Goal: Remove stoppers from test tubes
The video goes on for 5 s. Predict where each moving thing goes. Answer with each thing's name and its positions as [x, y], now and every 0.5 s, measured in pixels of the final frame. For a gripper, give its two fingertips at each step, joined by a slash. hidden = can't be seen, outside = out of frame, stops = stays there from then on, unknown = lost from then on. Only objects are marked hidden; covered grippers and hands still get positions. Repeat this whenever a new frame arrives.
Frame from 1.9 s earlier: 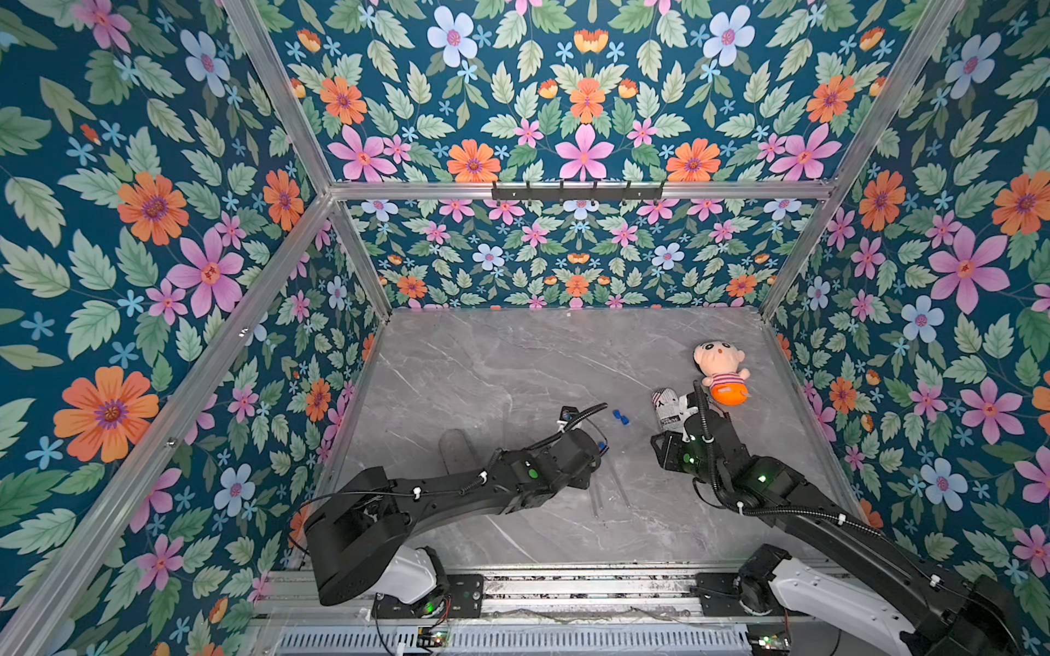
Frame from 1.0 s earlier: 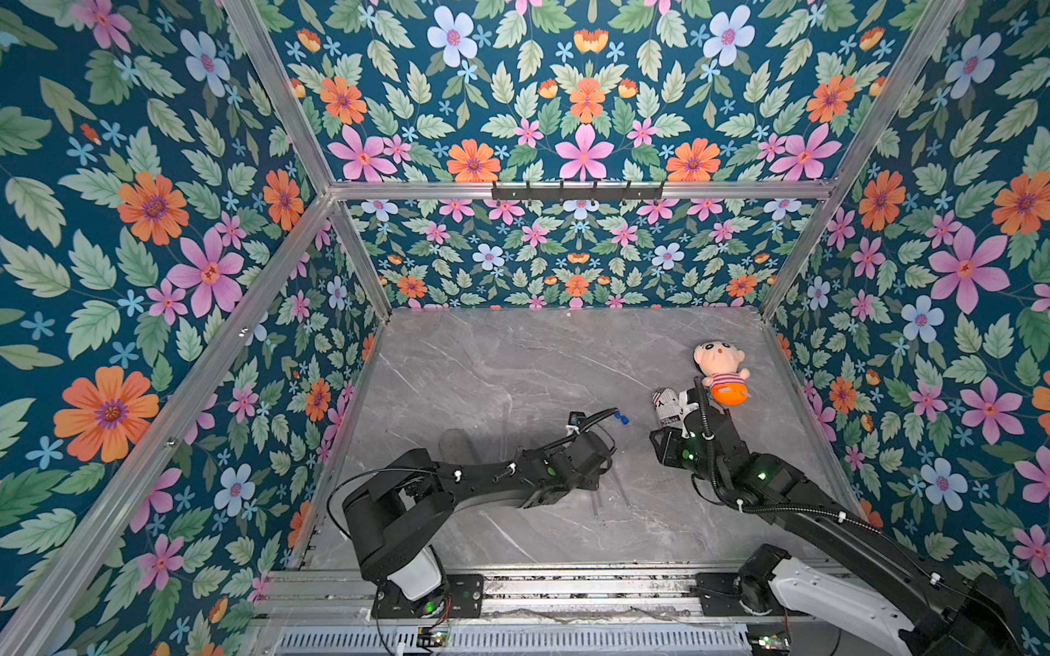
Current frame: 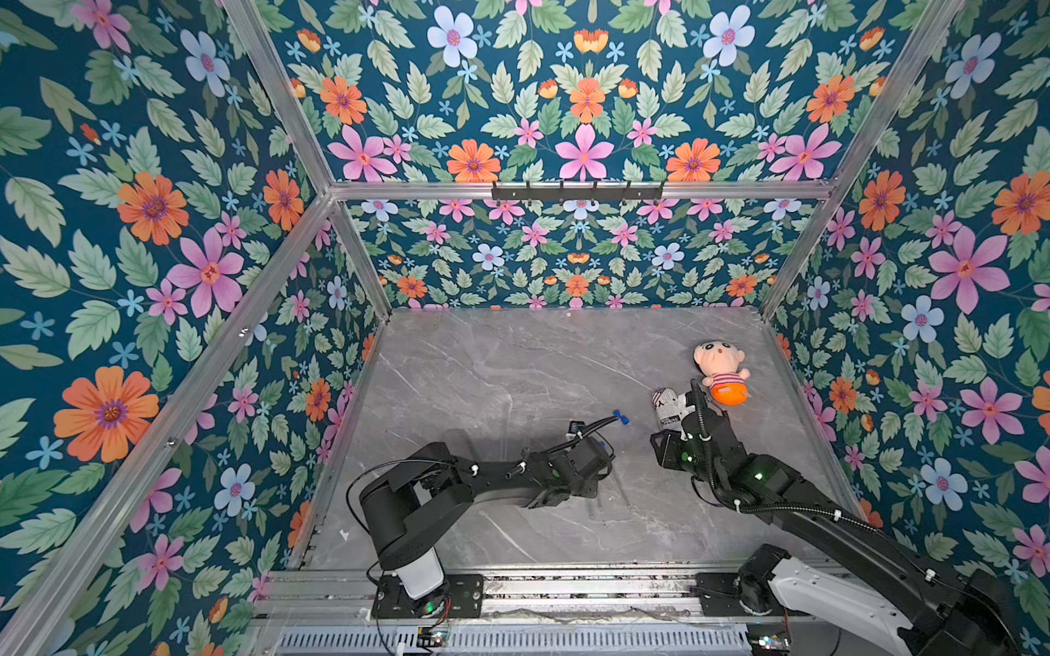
clear test tube: [568, 477] [568, 477] [568, 477] [568, 477] [566, 478] hidden [568, 456] [572, 451] [579, 446] stops
robot's left gripper: [578, 475]/[589, 476] [574, 474]/[583, 476] [567, 473]/[578, 475] [567, 473]/[576, 475] [565, 474]/[571, 476] [563, 475]/[569, 477] [569, 466]/[575, 468] [570, 436]/[576, 438] [584, 438]/[589, 441] stops
robot's right gripper: [651, 438]/[664, 440] [649, 438]/[662, 440] [648, 438]/[661, 440] [648, 438]/[661, 440] [647, 437]/[660, 439] [648, 437]/[661, 439] [649, 432]/[661, 435] [639, 411]/[650, 414] [602, 398]/[616, 401] [589, 398]/[599, 401] [587, 401]/[594, 403]

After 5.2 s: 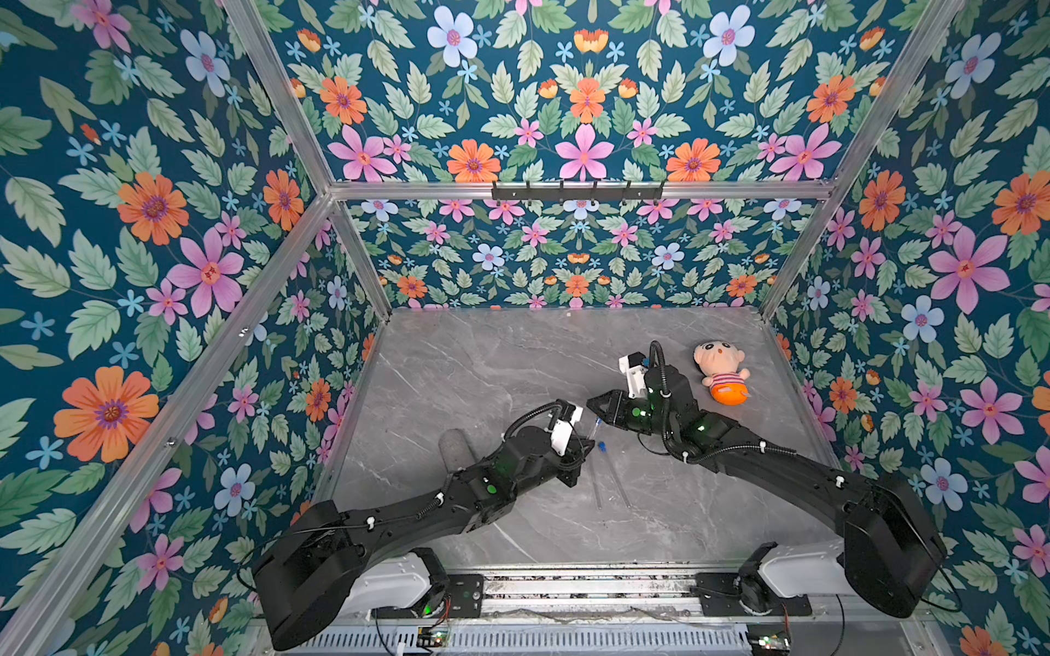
clear test tube: [584, 446] [584, 446] [584, 446] [584, 446] [581, 446] [582, 446] [574, 448] [551, 441] stops
robot's left gripper: [588, 440]/[594, 443] [589, 440]/[594, 443] [589, 439]/[595, 443] [589, 439]/[595, 443] [586, 440]/[591, 443] [586, 439]/[592, 442] [578, 439]/[583, 442] [556, 425]/[562, 426] [549, 427]/[554, 428] stops
robot's right gripper: [588, 402]/[593, 404] [588, 403]/[593, 405] [586, 404]/[591, 406] [587, 404]/[590, 405] [586, 403]/[590, 404] [590, 403]/[593, 403] [615, 386]/[618, 387] [644, 404]/[648, 405] [652, 415]/[657, 416] stops

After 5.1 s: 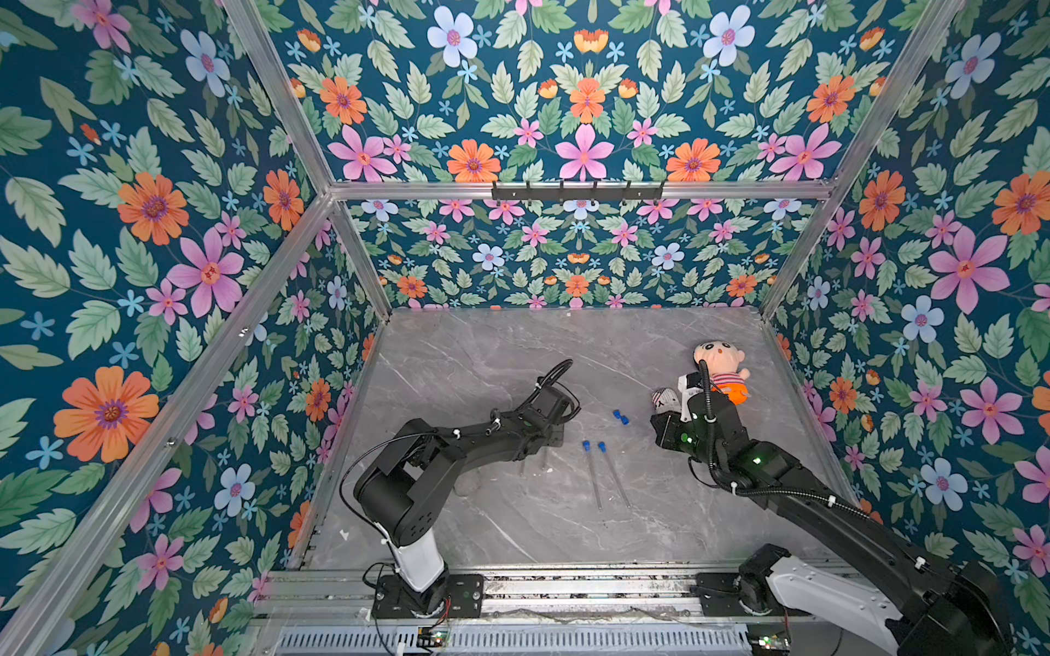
robot's left gripper: [541, 425]/[553, 427] [545, 402]/[559, 404] [532, 404]/[546, 407] [531, 409]/[544, 412] [529, 411]/[543, 414] [528, 411]/[542, 415] [530, 421]/[543, 424] [569, 448]/[582, 451] [582, 465]/[598, 468] [583, 469]/[598, 472] [578, 471]/[589, 474]
robot's right gripper: [652, 418]/[656, 419] [640, 409]/[644, 410] [628, 400]/[632, 401] [623, 401]/[627, 402] [620, 396]/[630, 398] [618, 386]/[632, 389] [637, 382]/[654, 385] [680, 423]/[697, 427] [681, 432]/[698, 437] stops

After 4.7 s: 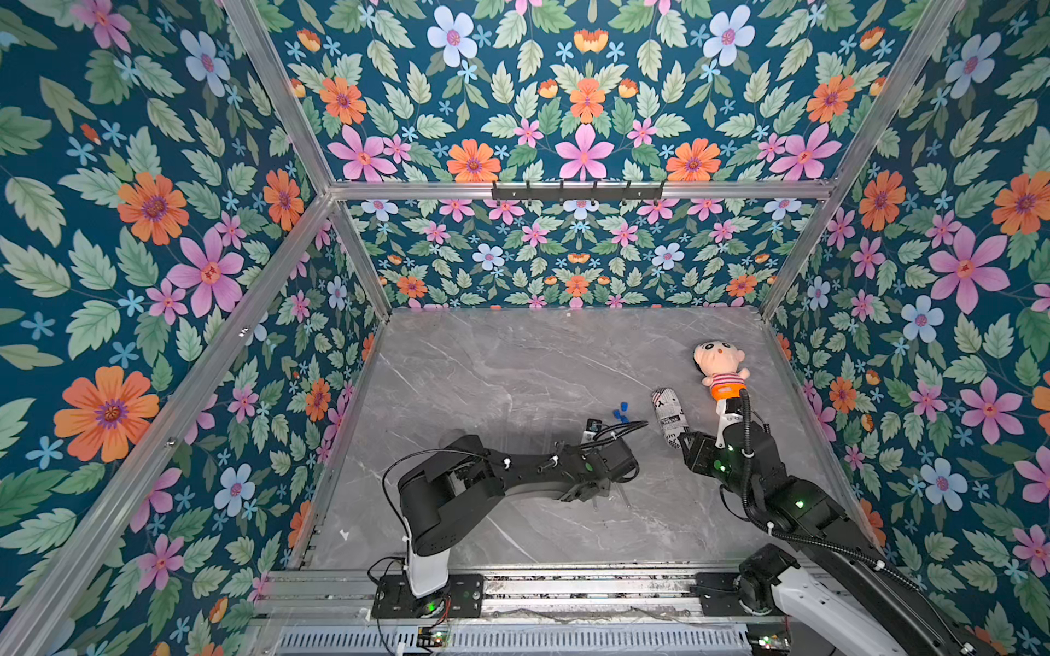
clear test tube: [592, 477] [592, 477] hidden hidden hidden [576, 444] [584, 448] stops
robot's left gripper: [579, 470]/[594, 474] [572, 473]/[578, 474] [564, 472]/[571, 474] [565, 472]/[571, 473] [576, 452]/[582, 454] [576, 439]/[582, 442] [586, 443]/[592, 446] stops
robot's right gripper: [680, 436]/[696, 441] [678, 436]/[695, 441] [676, 435]/[692, 439] [675, 434]/[691, 439] [674, 429]/[689, 434] [646, 414]/[660, 417] [615, 399]/[629, 403] [599, 399]/[612, 404] [594, 401]/[603, 405] stops

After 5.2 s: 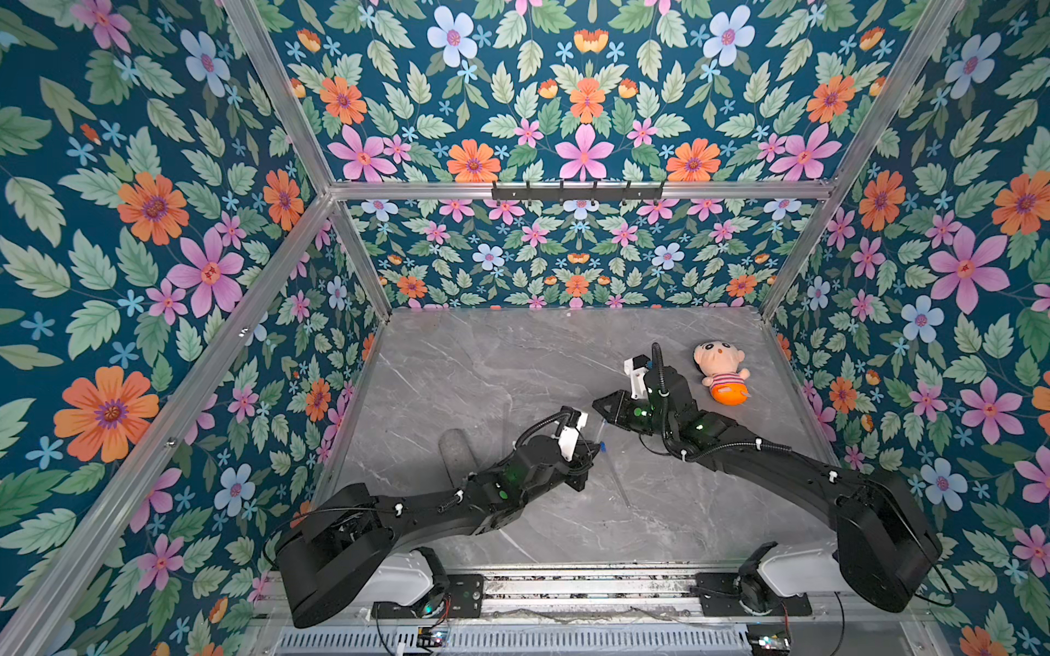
clear test tube: [587, 449] [587, 449] [587, 449] [587, 449] [586, 449] [581, 448] [568, 444] stops
robot's left gripper: [593, 444]/[598, 447] [594, 443]/[599, 447] [592, 445]/[597, 448] [591, 444]/[597, 447] [591, 444]/[596, 447] [584, 440]/[590, 442] [572, 439]/[578, 440] [562, 440]/[568, 441] [557, 441]/[568, 442] [560, 426]/[573, 428] [548, 420]/[562, 423]
robot's right gripper: [594, 403]/[598, 405] [592, 403]/[596, 405] [593, 404]/[596, 405] [601, 403]/[605, 404] [604, 401]/[608, 402] [634, 393]/[638, 394] [664, 416]/[668, 417] [664, 425]/[668, 427] [663, 428]/[667, 429] [656, 421]/[660, 422] [637, 402]/[641, 403]

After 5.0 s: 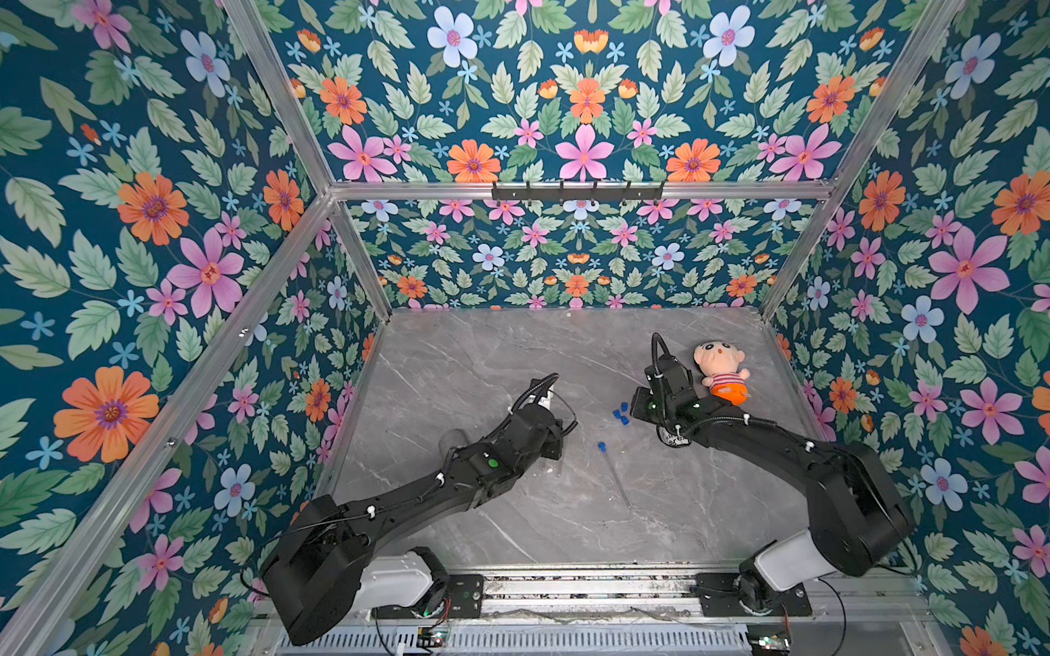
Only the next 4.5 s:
robot's left gripper: [548, 420]/[562, 423] [546, 426]/[560, 429] [548, 425]/[562, 429] [548, 424]/[562, 428] [547, 421]/[562, 424] [570, 432]/[585, 435] [596, 458]/[613, 462] [601, 467]/[620, 471] stops
robot's right gripper: [637, 402]/[641, 403] [636, 406]/[640, 408] [633, 403]/[641, 405] [633, 401]/[642, 404] [647, 377]/[659, 381] [677, 416]/[689, 420] [686, 429]/[700, 434] stops

